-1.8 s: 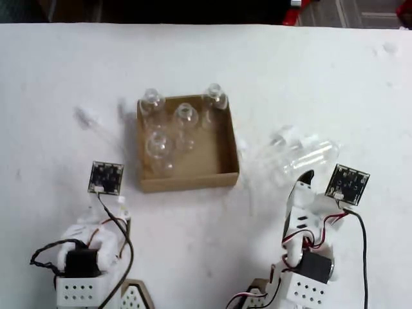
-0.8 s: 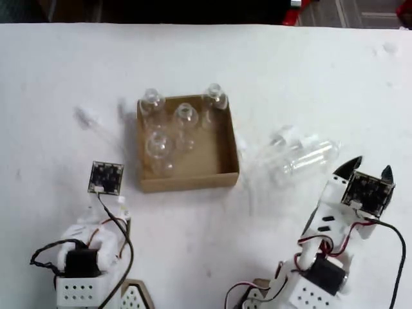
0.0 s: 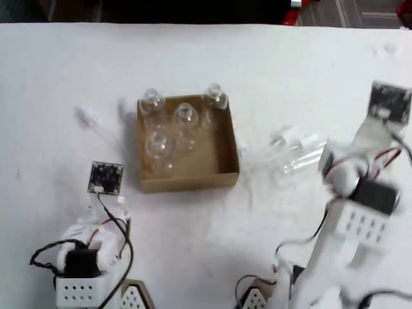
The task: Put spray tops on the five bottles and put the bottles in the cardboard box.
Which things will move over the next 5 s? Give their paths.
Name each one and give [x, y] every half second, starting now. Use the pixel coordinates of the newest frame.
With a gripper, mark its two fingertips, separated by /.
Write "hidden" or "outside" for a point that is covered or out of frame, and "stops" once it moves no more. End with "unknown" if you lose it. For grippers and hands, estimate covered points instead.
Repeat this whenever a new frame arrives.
clear plastic bottle: [306, 162] [306, 162] [306, 162] [306, 162] [306, 162] [307, 163] [312, 160] [338, 141] [327, 132] [282, 146] [276, 166]
right gripper: [356, 140]/[382, 149] [350, 139]/[372, 153] [344, 138]/[362, 156] [338, 138]/[356, 157] [331, 137]/[349, 157] [327, 140]/[343, 158] [333, 137]/[343, 152] [358, 116]/[369, 130] [346, 101]/[359, 114] [297, 106]/[312, 115] [295, 115]/[311, 123]

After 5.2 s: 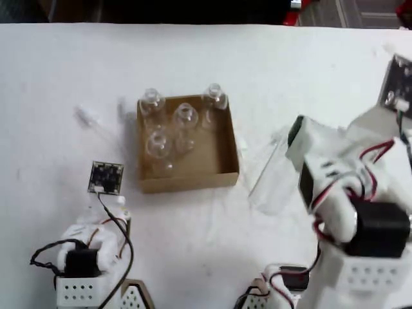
clear plastic bottle: [277, 173] [270, 143] [232, 141] [219, 142] [215, 147] [215, 149] [217, 154] [221, 158] stops
right gripper: [299, 117]/[315, 123] [294, 97]/[308, 102] [222, 113]/[238, 107] [204, 119]/[219, 113] [202, 126]/[216, 120] [202, 129]/[216, 124] [204, 131]/[219, 124] [208, 130]/[225, 122] [226, 126]/[246, 118] [279, 137]/[300, 135] [283, 165]/[303, 165]

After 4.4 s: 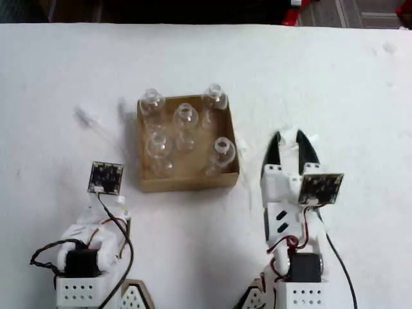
left gripper: [107, 202]/[113, 203] [107, 202]/[113, 203] [107, 202]/[113, 203] [107, 202]/[113, 203] [76, 179]/[81, 179] [43, 154]/[50, 154] [26, 142]/[33, 141] [29, 130]/[35, 128] [49, 119]/[55, 117] [64, 117]/[72, 112] [72, 117]/[84, 108]
right gripper: [278, 131]/[299, 129] [282, 159]/[302, 159] [287, 187]/[305, 189] [291, 215]/[308, 220] stops

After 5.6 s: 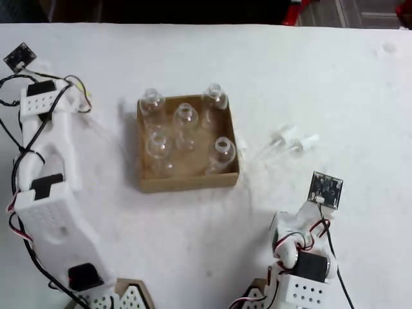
white spray top with tube: [94, 125] [94, 125] [92, 125] [91, 126] [90, 126] [89, 127] [89, 127] [89, 127] [88, 127] [82, 123] [68, 93]
left gripper: [66, 115]/[86, 97] [73, 120]/[94, 101] [75, 122]/[95, 104] [75, 123]/[94, 107] [76, 123]/[89, 111] [78, 124]/[88, 114] [79, 124]/[89, 115] [79, 124]/[89, 115] [79, 124]/[89, 115] [74, 120]/[84, 111] [62, 87]/[73, 78]

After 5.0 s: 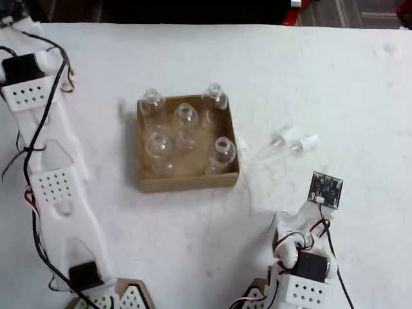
white spray top with tube: [68, 93] [72, 80] [76, 66] [90, 54] [118, 44] [135, 39] [135, 39] [143, 47] [146, 55] [149, 63] [151, 72]
left gripper: [62, 87]/[73, 78] [65, 69]/[79, 63] [67, 51]/[85, 48] [80, 35]/[100, 34] [108, 22]/[127, 22] [125, 14]/[144, 15] [125, 14]/[144, 15] [135, 28]/[153, 29] [139, 37]/[155, 38] [142, 46]/[158, 47] [145, 56]/[160, 58]

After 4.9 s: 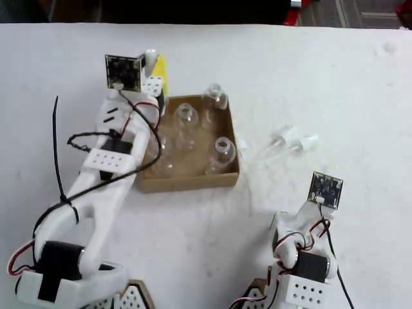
white spray top with tube: [151, 69] [151, 83] [151, 88] [151, 98] [152, 102] stops
left gripper: [145, 53]/[160, 55] [145, 66]/[160, 68] [144, 71]/[161, 73] [144, 77]/[167, 78] [137, 76]/[161, 77] [128, 66]/[155, 66] [87, 64]/[114, 54] [97, 84]/[120, 77] [117, 103]/[138, 94] [113, 97]/[132, 88] [105, 85]/[120, 77]

